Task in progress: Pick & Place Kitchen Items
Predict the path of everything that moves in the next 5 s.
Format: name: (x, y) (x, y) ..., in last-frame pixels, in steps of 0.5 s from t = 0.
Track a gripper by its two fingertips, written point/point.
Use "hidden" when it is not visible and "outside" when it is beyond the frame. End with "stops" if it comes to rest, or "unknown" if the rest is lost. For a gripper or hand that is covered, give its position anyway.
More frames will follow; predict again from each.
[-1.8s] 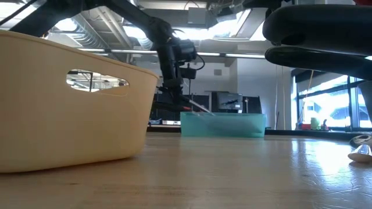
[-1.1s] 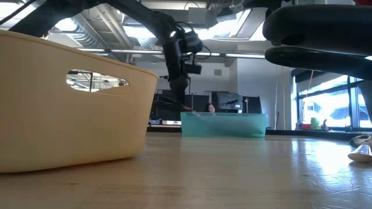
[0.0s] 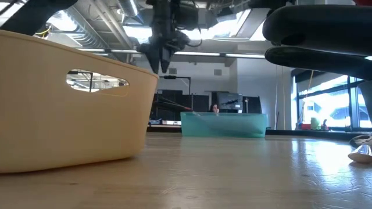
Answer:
black slotted spoon: hidden hidden hidden hidden hidden hidden hidden hidden (119, 69) (140, 51) (166, 38)
left gripper: (164, 73)/(157, 74) (129, 89)/(116, 90) (93, 106)/(76, 106) (93, 125)/(73, 125) (84, 135)/(65, 135) (78, 138)/(67, 138) (77, 137)/(71, 137) (87, 120)/(82, 120) (115, 88)/(109, 88) (140, 64)/(135, 63) (170, 50)/(166, 49)

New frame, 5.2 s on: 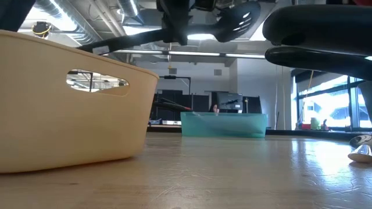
black slotted spoon: (177, 33) (177, 33) (178, 33) (177, 36) (173, 45) (177, 48) (188, 55) (199, 52) (211, 34) (218, 24) (217, 24)
left gripper: (185, 45)/(181, 43) (181, 47)/(178, 45) (178, 47)/(175, 45) (176, 51)/(174, 48) (175, 57)/(173, 55) (174, 57)/(171, 55) (172, 56)/(168, 55) (170, 55)/(166, 53) (170, 51)/(167, 49) (171, 51)/(168, 48) (173, 55)/(171, 52)
right gripper: outside outside outside outside outside (254, 41)/(267, 40) (247, 45)/(258, 47) (242, 48)/(252, 51) outside outside outside

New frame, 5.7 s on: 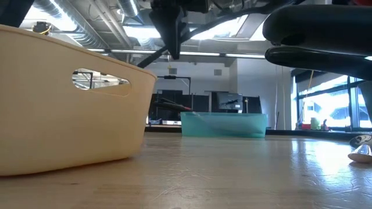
black slotted spoon: (216, 24) (202, 24) (195, 16) (198, 15) (200, 15) (210, 21) hidden hidden hidden (325, 13) (313, 21)
black and red utensil: (325, 28) (325, 28) (325, 28) (325, 28) (325, 28) (325, 28) (325, 28) (325, 28) (325, 28) (323, 40) (330, 26)
left gripper: (177, 60)/(174, 57) (144, 54)/(141, 51) (138, 45)/(135, 44) (143, 45)/(141, 43) (146, 44)/(143, 41) (156, 45)/(153, 42) outside outside outside outside outside
right gripper: outside outside outside (243, 19)/(251, 7) (229, 29)/(248, 25) (229, 34)/(235, 31) (246, 8)/(252, 5) outside outside outside outside

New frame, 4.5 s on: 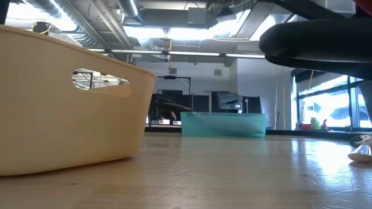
black slotted spoon: (325, 13) (313, 21) (311, 23) (309, 24) (306, 24) (308, 25) (315, 25) (318, 24) (317, 24) hidden hidden
black and red utensil: (323, 40) (330, 26) (332, 27) (332, 29) (332, 29) (331, 32) (335, 29) (339, 24) (341, 24) (344, 25) (352, 18)

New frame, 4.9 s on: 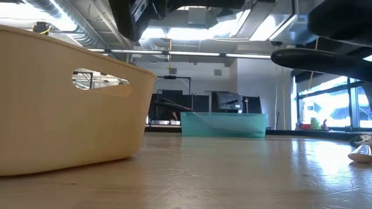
black and red utensil: (350, 20) (358, 13) (362, 10) stops
wooden-handled metal spoon: (362, 150) (362, 150) (362, 150) (362, 150) (362, 150) (362, 150) (362, 150) (357, 141) (340, 134) (319, 128) (298, 121)
left gripper: (244, 5)/(235, 0) (244, 7)/(238, 0) (248, 11)/(243, 2) (252, 21)/(247, 15) (252, 44)/(255, 28) (247, 57)/(254, 38) (245, 59)/(252, 40) (245, 59)/(252, 40) (241, 64)/(248, 47) (236, 70)/(243, 57) (231, 77)/(238, 66)
right gripper: outside outside outside outside outside (369, 131)/(371, 128) (362, 141)/(371, 139) (364, 145)/(371, 145) (352, 144)/(361, 144) (335, 143)/(349, 142) (319, 141)/(336, 141)

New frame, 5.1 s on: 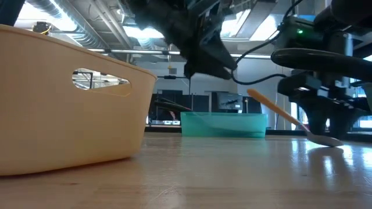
wooden-handled metal spoon: (294, 120) (283, 119) (272, 117) (254, 137) (252, 142) (254, 142) (262, 142) (273, 140) (289, 133) (306, 126) (316, 122)
left gripper: (230, 78)/(237, 68) (238, 81)/(245, 72) (246, 83)/(254, 75) (243, 100)/(253, 92) (241, 129)/(254, 124) (240, 139)/(252, 138) (239, 139)/(250, 138) (243, 134)/(255, 132) (255, 124)/(269, 115) (267, 113)/(284, 99) (274, 106)/(292, 89)
right gripper: (316, 140)/(334, 140) (300, 139)/(317, 141) (283, 138)/(300, 141) (278, 139)/(292, 144) (278, 140)/(292, 144) (281, 141)/(295, 144) (294, 140)/(303, 141) (301, 140)/(307, 140) (300, 141)/(306, 141) stops

